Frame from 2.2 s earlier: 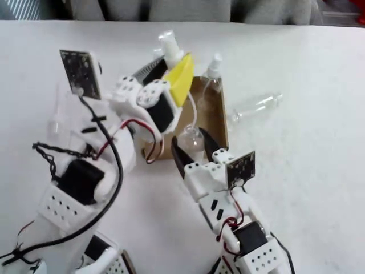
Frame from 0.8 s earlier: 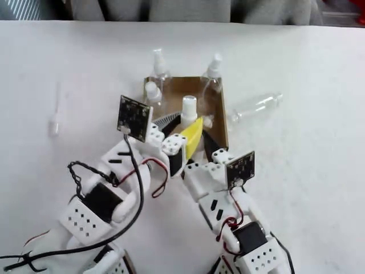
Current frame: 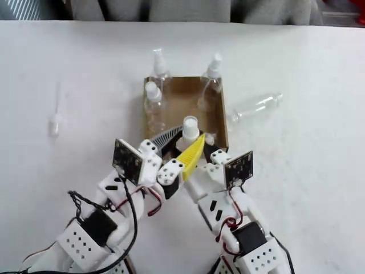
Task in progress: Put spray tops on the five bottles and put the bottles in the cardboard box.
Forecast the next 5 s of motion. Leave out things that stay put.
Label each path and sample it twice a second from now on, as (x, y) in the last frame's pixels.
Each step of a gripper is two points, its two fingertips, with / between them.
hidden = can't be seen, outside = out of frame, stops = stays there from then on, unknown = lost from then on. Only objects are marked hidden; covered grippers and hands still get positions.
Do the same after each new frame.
clear plastic bottle: (190, 151) (190, 152) (190, 153) (190, 153) (190, 152) (200, 146) (210, 136) (213, 123) (212, 116) (212, 112) (212, 108)
white spray top: (190, 131) (195, 135) (201, 138) (201, 139) (200, 138) (212, 132) (223, 126) (223, 112) (221, 103) (219, 96) (217, 89)
left gripper: (185, 126)/(204, 134) (189, 129)/(208, 140) (195, 131)/(213, 147) (193, 131)/(213, 148) (186, 119)/(212, 136) (139, 103)/(141, 105) (102, 125)/(107, 125) (91, 136)/(96, 135) (91, 141)/(95, 141) (93, 146)/(97, 146) (94, 151)/(99, 151)
right gripper: (173, 139)/(199, 130) (174, 140)/(199, 132) (174, 140)/(199, 132) (174, 140)/(199, 132) (175, 139)/(200, 132) (189, 130)/(217, 126) (198, 119)/(222, 115) (198, 107)/(226, 103) (198, 100)/(226, 97) (199, 95)/(226, 94) (200, 90)/(225, 90)

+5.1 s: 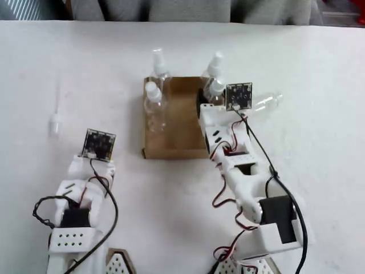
right gripper: (200, 88)/(225, 89) (200, 88)/(224, 88) (199, 88)/(224, 88) (200, 88)/(225, 88) (201, 88)/(228, 89) (207, 88)/(236, 89) (220, 86)/(252, 89) (238, 88)/(270, 95) (258, 99)/(281, 113) (257, 95)/(276, 114) (260, 95)/(278, 114)

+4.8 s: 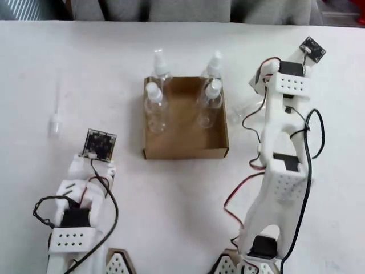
clear plastic bottle: (255, 107) (269, 109) (282, 111) (296, 112) (296, 149) hidden hidden hidden hidden hidden hidden
right gripper: (257, 94)/(274, 114) (266, 97)/(284, 114) (275, 101)/(295, 114) (284, 104)/(306, 114) (284, 142)/(307, 150) (295, 177)/(317, 183) (301, 189)/(322, 195) (303, 190)/(324, 197) (305, 190)/(325, 199) stops

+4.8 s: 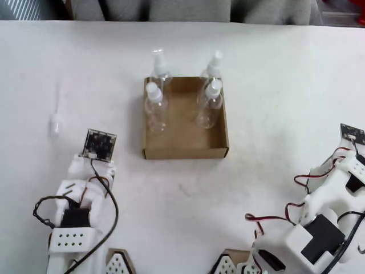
left gripper: (95, 152)/(100, 152) (95, 152)/(100, 152) (95, 152)/(100, 152) (87, 148)/(91, 149) (65, 140)/(70, 139) (43, 131)/(49, 129) (42, 128)/(53, 125) (45, 126)/(63, 123) (47, 127)/(66, 134) (51, 132)/(69, 149) (59, 147)/(75, 168)
right gripper: (307, 190)/(327, 203) (303, 190)/(322, 202) (301, 190)/(320, 202) (297, 192)/(316, 203) (285, 195)/(306, 204) (274, 198)/(296, 206) stops

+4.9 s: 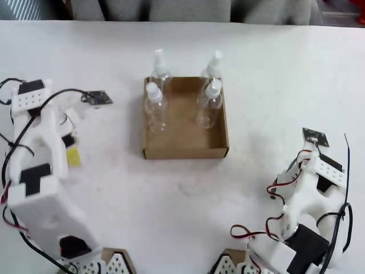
left gripper: (57, 144)/(74, 166) (65, 159)/(80, 175) (61, 164)/(73, 175) (63, 181)/(71, 187) (67, 186)/(74, 190) (64, 176)/(73, 178) (54, 153)/(64, 153) (47, 137)/(55, 134) (52, 132)/(61, 127) (61, 129)/(74, 119) (68, 130)/(83, 118)

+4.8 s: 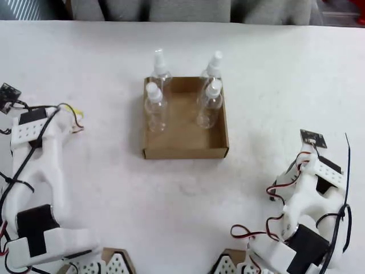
white spray top: hidden hidden hidden (88, 145) (109, 150) (113, 151) (113, 151) (113, 149) (110, 144) (107, 138) (102, 123)
left gripper: (67, 127)/(82, 115) (70, 134)/(85, 124) (74, 140)/(88, 133) (81, 145)/(95, 142) (102, 146)/(122, 151) (107, 146)/(131, 152) (108, 147)/(133, 149) (108, 146)/(126, 147) (106, 142)/(120, 143) (103, 136)/(116, 137) (98, 122)/(112, 123)
right gripper: (272, 199)/(294, 207) (272, 199)/(294, 207) (272, 200)/(294, 207) (272, 200)/(294, 207) (272, 200)/(294, 207) (272, 200)/(294, 207) (272, 200)/(294, 207) (272, 200)/(294, 207) (274, 191)/(297, 197) (278, 176)/(302, 181) (279, 154)/(304, 158)

